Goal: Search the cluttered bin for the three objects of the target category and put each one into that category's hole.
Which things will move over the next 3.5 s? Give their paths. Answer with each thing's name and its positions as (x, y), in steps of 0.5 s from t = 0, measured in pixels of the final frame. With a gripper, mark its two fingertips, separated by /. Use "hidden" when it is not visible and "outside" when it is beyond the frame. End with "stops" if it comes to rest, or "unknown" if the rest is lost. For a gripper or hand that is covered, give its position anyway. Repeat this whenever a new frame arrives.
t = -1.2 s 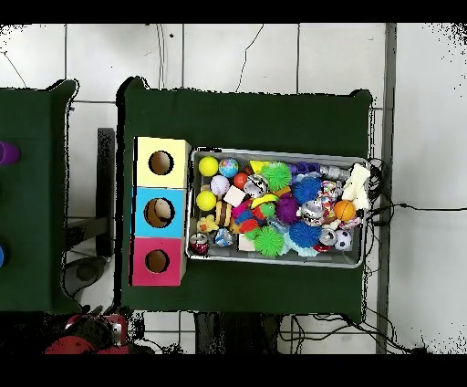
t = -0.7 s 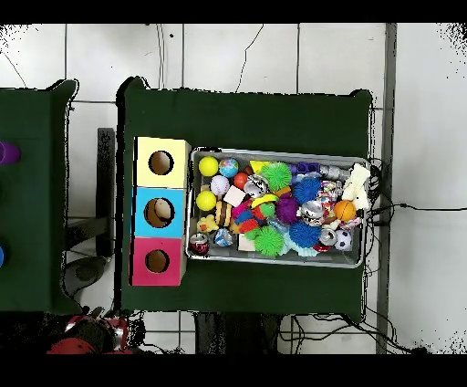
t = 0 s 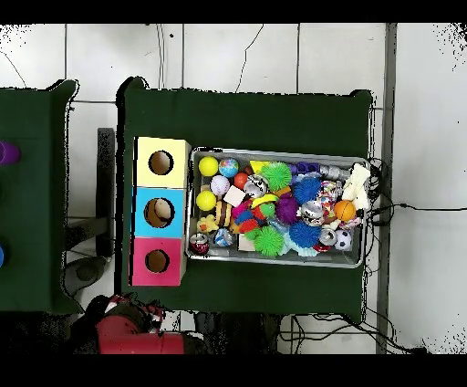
gripper: (142, 293)/(160, 298) (169, 279)/(185, 286) (193, 275)/(208, 282) (207, 276)/(221, 283) (199, 284)/(213, 291) (202, 287)/(215, 293) (205, 286)/(218, 294) (207, 287)/(218, 295)

